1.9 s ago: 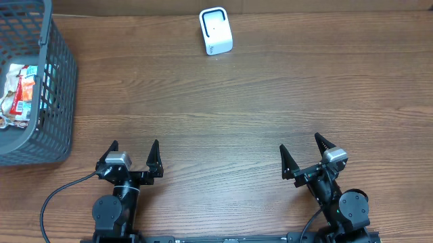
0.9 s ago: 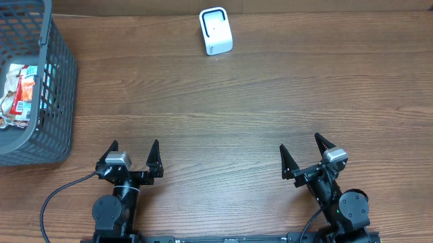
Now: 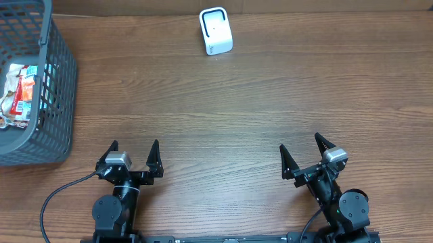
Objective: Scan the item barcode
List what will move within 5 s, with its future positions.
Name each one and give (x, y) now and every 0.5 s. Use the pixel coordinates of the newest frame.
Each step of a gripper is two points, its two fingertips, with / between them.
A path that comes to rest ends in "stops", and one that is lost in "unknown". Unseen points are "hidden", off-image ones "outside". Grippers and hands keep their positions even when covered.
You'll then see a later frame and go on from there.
robot's left gripper: (120, 142)/(154, 142) (120, 142)/(154, 142) (120, 142)/(154, 142) (120, 142)/(154, 142) (119, 142)/(154, 142) (113, 133)/(154, 138) (90, 48)/(140, 57) (38, 44)/(88, 46) outside outside/(28, 74) (17, 94)/(50, 85)

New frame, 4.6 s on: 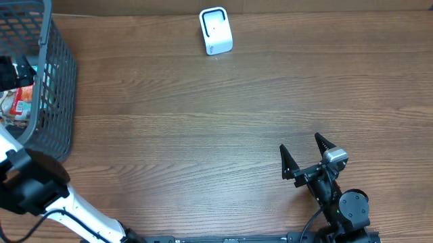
teal and orange snack packet: (32, 86) (32, 86) (32, 86) (32, 86) (32, 86) (28, 77) hidden (45, 15) (184, 44) (256, 81) (266, 91)
small grey-capped container: (27, 108) (27, 108) (27, 108) (27, 108) hidden hidden hidden hidden hidden (249, 100) (258, 112)
robot's left gripper: outside/(35, 77) (21, 96)/(53, 86) (33, 97)/(61, 87) (39, 103)/(66, 93) (45, 100)/(60, 95) (39, 97)/(54, 91) outside (38, 48)/(64, 42) (171, 58)/(193, 60) (239, 88)/(257, 90) (254, 109)/(270, 108)

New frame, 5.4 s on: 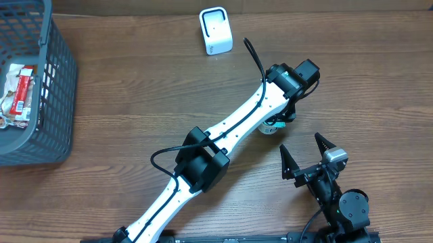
red stick packet: (22, 92) (22, 92) (22, 92) (22, 92) (22, 92) (22, 92) (22, 92) (23, 91) (23, 91) (23, 92) (15, 83)
robot's left gripper: (262, 118)/(279, 117) (256, 121)/(288, 122) (250, 92)/(287, 95) (134, 39)/(176, 33) outside/(17, 45) outside/(9, 75) (1, 100)/(36, 90) (19, 103)/(49, 96) (20, 105)/(51, 98) (32, 105)/(44, 102) (34, 102)/(40, 100)

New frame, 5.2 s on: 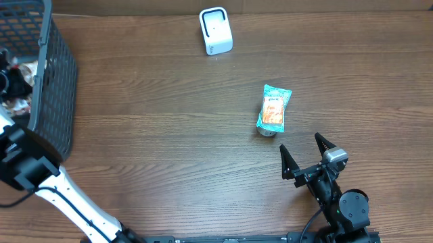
red stick packet: (12, 80) hidden hidden hidden hidden (166, 118) (168, 121) (167, 121) (166, 121) (162, 119) (173, 123)
beige and brown snack pouch: (18, 88) hidden (139, 51) (158, 71) (194, 110) (190, 125) stops
robot's left gripper: (22, 93)/(29, 91) outside (52, 56)/(53, 55) (177, 78)/(178, 78) (192, 116)/(194, 116) (178, 124)/(204, 122) (152, 121)/(176, 109) (157, 121)/(166, 114) (158, 127)/(168, 118) (163, 125)/(163, 125) (174, 116)/(174, 116)

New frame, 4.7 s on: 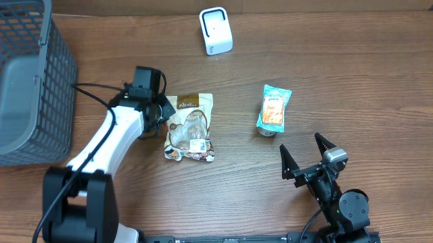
red stick packet: (159, 116) (185, 128) (187, 130) (187, 131) (185, 130) (182, 132) (181, 137) stops
robot's left gripper: (162, 115)/(162, 115) (181, 127)/(182, 127) (183, 126)/(191, 123) (184, 134)/(191, 132) (186, 130)/(186, 130) (166, 137)/(166, 137) (175, 139)/(176, 139) (177, 132)/(180, 132) (182, 132)/(185, 132) (180, 130)/(184, 130) (170, 131)/(177, 129)

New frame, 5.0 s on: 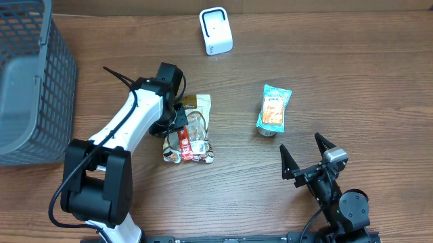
red stick packet: (183, 137) (184, 139) (173, 138) (172, 139) (174, 139) (181, 138) (190, 136) (198, 134) (199, 135) (199, 136) (193, 138)
beige and brown snack pouch: (188, 129) (188, 129) (188, 129) (188, 129) (191, 128) (194, 127) (197, 126) stops
robot's left gripper: (170, 131)/(177, 129) (180, 134)/(182, 134) (174, 133)/(174, 133) (168, 129)/(168, 129) (172, 134)/(172, 134) (182, 131)/(182, 131) (186, 125)/(186, 125) (197, 125)/(197, 125) (189, 129)/(197, 128) (192, 132)/(198, 132) (190, 137)/(191, 137)

